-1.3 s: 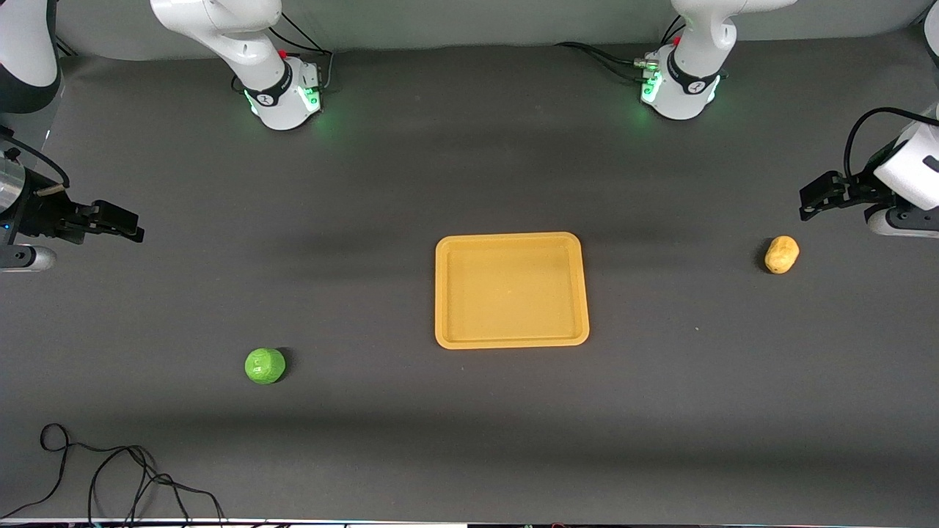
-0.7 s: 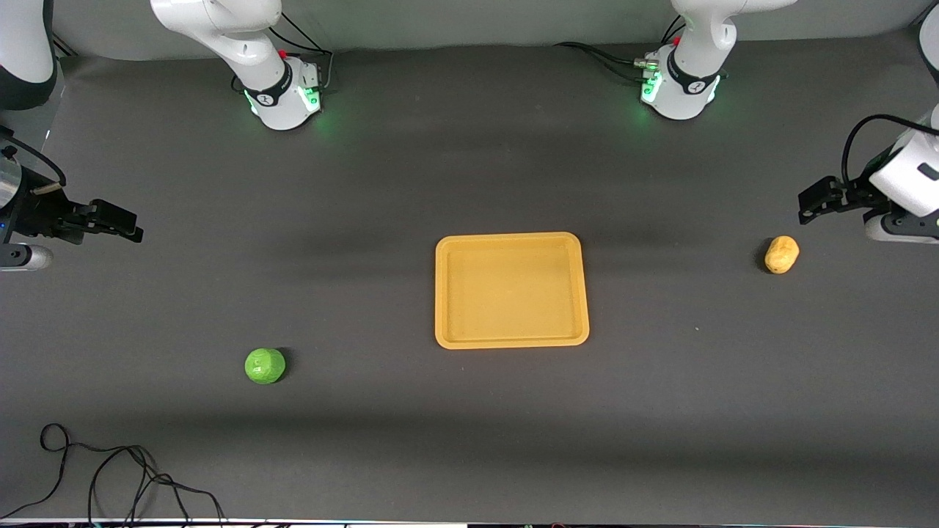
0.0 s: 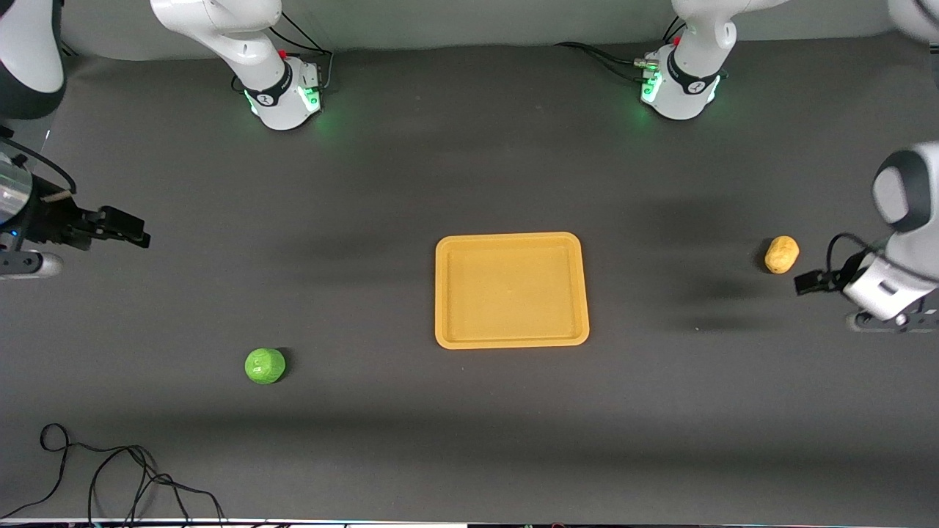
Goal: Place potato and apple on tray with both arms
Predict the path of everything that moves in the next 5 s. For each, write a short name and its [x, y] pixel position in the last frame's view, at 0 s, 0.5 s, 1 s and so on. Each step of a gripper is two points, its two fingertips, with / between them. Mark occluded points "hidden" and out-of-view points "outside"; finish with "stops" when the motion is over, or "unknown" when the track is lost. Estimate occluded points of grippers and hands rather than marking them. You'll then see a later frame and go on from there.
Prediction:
green apple: [264, 365] [264, 365] [264, 365] [264, 365] [264, 365] [257, 361] [221, 333] [175, 274] [191, 266] [208, 258] [243, 256]
yellow potato: [781, 254] [781, 254] [781, 254] [778, 254] [700, 266] [643, 274] hidden hidden hidden hidden [562, 287]
robot's left gripper: [800, 291]/[850, 290] [774, 280]/[815, 279] [770, 261]/[810, 261] [766, 254]/[791, 256] [739, 273]/[765, 271] [601, 287]/[626, 282] [573, 289]/[598, 285] [557, 289]/[580, 284] [554, 289]/[579, 284] [548, 293]/[587, 286] [665, 306]/[716, 295]
robot's right gripper: [94, 246]/[147, 244] [126, 315]/[181, 309] [180, 353]/[229, 347] [228, 369]/[269, 366] [244, 369]/[282, 367] [250, 371]/[277, 369] [210, 338]/[241, 335] [154, 273]/[188, 270] [158, 257]/[192, 254] [183, 255]/[217, 252] [227, 262]/[261, 260]

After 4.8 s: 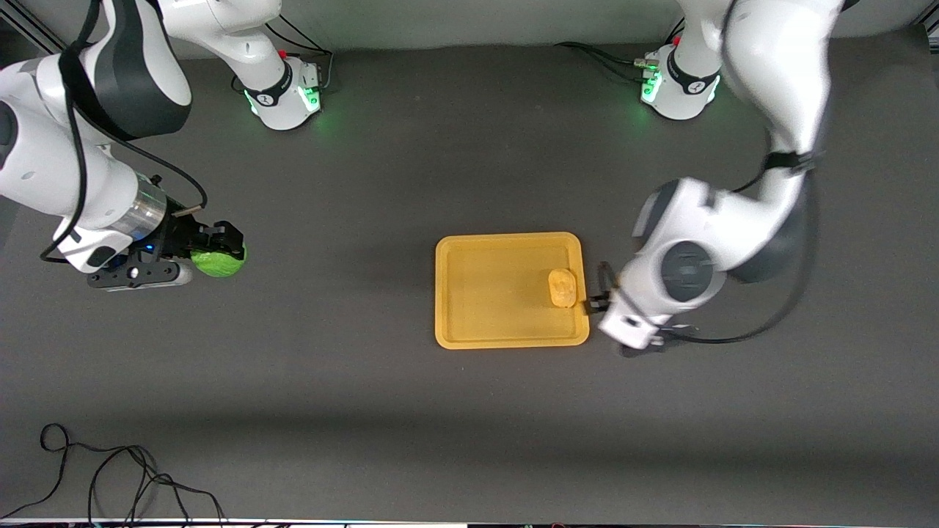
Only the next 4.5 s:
green apple: [219, 252] [331, 247] [469, 226] hidden hidden hidden [503, 287] stops
robot's left gripper: [597, 306]/[641, 294] [752, 294]/[810, 292] [796, 261]/[856, 261] [809, 244]/[872, 244] [813, 240]/[878, 244] [798, 240]/[859, 246] [792, 239]/[853, 246] [784, 243]/[844, 250] [787, 246]/[847, 253] [791, 247]/[852, 254]
robot's right gripper: [207, 259]/[241, 256] [310, 257]/[344, 258] [474, 226]/[506, 232] [489, 269]/[517, 274] [490, 286]/[516, 291] [486, 282]/[527, 289] [412, 230]/[463, 243] [238, 229]/[293, 235] [113, 232]/[167, 233] [81, 228]/[135, 229]

